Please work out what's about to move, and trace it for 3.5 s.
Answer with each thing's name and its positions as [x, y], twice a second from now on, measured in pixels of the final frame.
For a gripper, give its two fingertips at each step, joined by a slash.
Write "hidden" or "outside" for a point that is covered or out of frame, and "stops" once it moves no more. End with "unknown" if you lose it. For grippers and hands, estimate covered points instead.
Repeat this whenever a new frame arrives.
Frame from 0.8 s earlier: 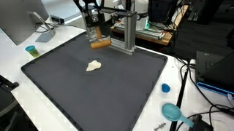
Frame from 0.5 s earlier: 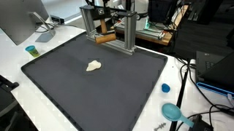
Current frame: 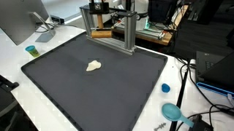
wooden roller with black mount: [100, 23] [106, 13] [110, 15] [107, 18] [110, 17] [113, 17] [116, 17] [118, 19]
gripper: [94, 7]/[102, 7] outside outside [102, 1]/[109, 2] outside outside/[116, 0] [112, 2]/[119, 3] [111, 2]/[120, 4]

